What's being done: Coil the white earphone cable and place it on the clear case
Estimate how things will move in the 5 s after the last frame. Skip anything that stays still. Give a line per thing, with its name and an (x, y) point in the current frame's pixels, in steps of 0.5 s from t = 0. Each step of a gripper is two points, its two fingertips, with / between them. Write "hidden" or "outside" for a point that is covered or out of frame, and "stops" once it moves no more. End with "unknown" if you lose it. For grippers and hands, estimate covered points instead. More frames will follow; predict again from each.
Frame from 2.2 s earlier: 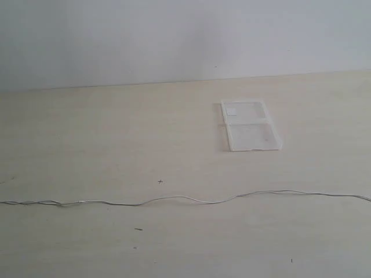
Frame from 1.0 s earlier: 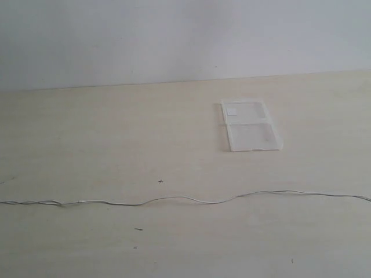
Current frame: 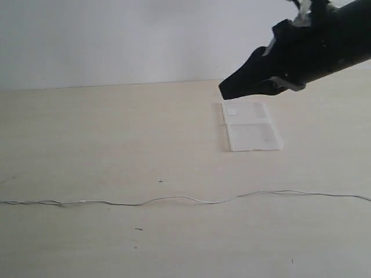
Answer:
white earphone cable: (180, 198) (180, 198) (180, 198) (180, 198) (180, 198) (179, 202) (175, 194) (165, 166) (162, 135) (182, 115) (164, 125)
robot's right gripper: (220, 95)/(221, 95) (148, 177)/(158, 162) (142, 197)/(151, 179) (134, 215)/(142, 192) (137, 214)/(144, 192) (139, 212)/(141, 207) (135, 184)/(136, 183) (117, 107)/(118, 106) outside outside outside

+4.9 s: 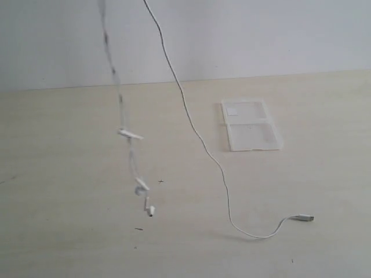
white earphone cable: (170, 122) (139, 138) (115, 171) (107, 182) (100, 180) (102, 177) (96, 185) (103, 181) (104, 185) (102, 181) (112, 177)
robot's right gripper: outside outside outside outside outside outside outside outside (51, 68)/(83, 42) (48, 92)/(79, 70) (111, 40)/(111, 39)

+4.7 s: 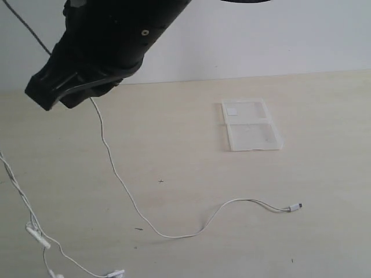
white earphone cable: (100, 185) (121, 171) (110, 149) (103, 142) (78, 136) (79, 138) (80, 138) (70, 131) (59, 123) (56, 121) (52, 119)
robot's left gripper: outside (3, 45)/(3, 46) outside outside outside outside outside (10, 27)/(15, 64) (23, 36)/(29, 62) (25, 35)/(28, 64) (26, 39)/(29, 69)
robot's right gripper: (64, 100)/(75, 91) outside outside stops

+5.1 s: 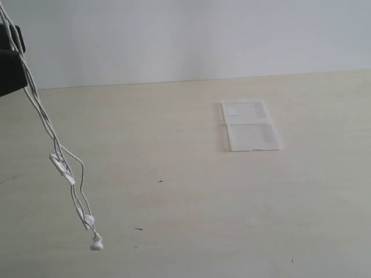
white earphone cable: (50, 118) (62, 117) (71, 114) (74, 108) (68, 102) (62, 99) (67, 98) (63, 98) (62, 101) (57, 102) (72, 94)
robot's left gripper: (26, 39)/(29, 69) (27, 45)/(29, 63) (27, 46)/(30, 66) (37, 62)/(40, 85) (83, 83)/(88, 109) (82, 82)/(90, 99) (82, 81)/(87, 90) (84, 89)/(85, 90) (75, 88)/(75, 89) (66, 80)/(66, 81) (61, 61)/(61, 62)

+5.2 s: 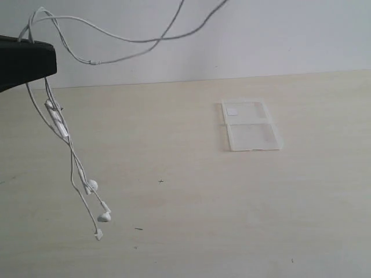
white earphone cable: (79, 89) (78, 97) (60, 100) (61, 93) (57, 89) (58, 89) (52, 87) (54, 88) (58, 90) (58, 87) (54, 87)
robot's left gripper: (57, 58)/(58, 59) (46, 21)/(47, 22) (44, 19)/(45, 19) (38, 11)/(39, 12) (30, 4)/(31, 5) (30, 4)/(31, 5) (29, 3)/(30, 3) (28, 2)/(29, 2) stops
robot's right gripper: outside (187, 124)/(204, 113) (167, 185)/(200, 152) (96, 115)/(138, 89) (67, 126)/(121, 97) (67, 121)/(120, 89) (61, 118)/(113, 81) (54, 115)/(113, 78) (25, 124)/(88, 87) outside/(59, 73) (1, 131)/(71, 97)

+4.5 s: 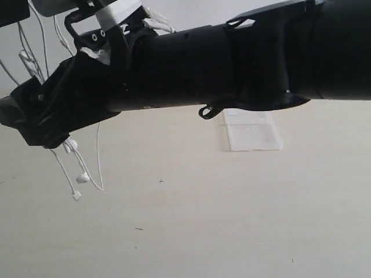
white earphone cable: (58, 87) (54, 87) (50, 88) (49, 88) (54, 88) (60, 85) (67, 77) (75, 72) (79, 69) (99, 68) (94, 83)
robot's left gripper: (27, 1)/(28, 2) outside/(27, 0) outside/(27, 0) outside/(27, 0) outside/(27, 0) outside outside outside outside outside/(11, 70) outside
robot's right gripper: outside/(59, 73) (1, 131)/(71, 97) (31, 98)/(95, 66) outside/(52, 99) (22, 130)/(47, 115) (46, 112)/(48, 111) (65, 93)/(66, 92) (62, 73)/(64, 73) (63, 56)/(65, 55) (98, 36)/(100, 35) (117, 81)/(118, 80)

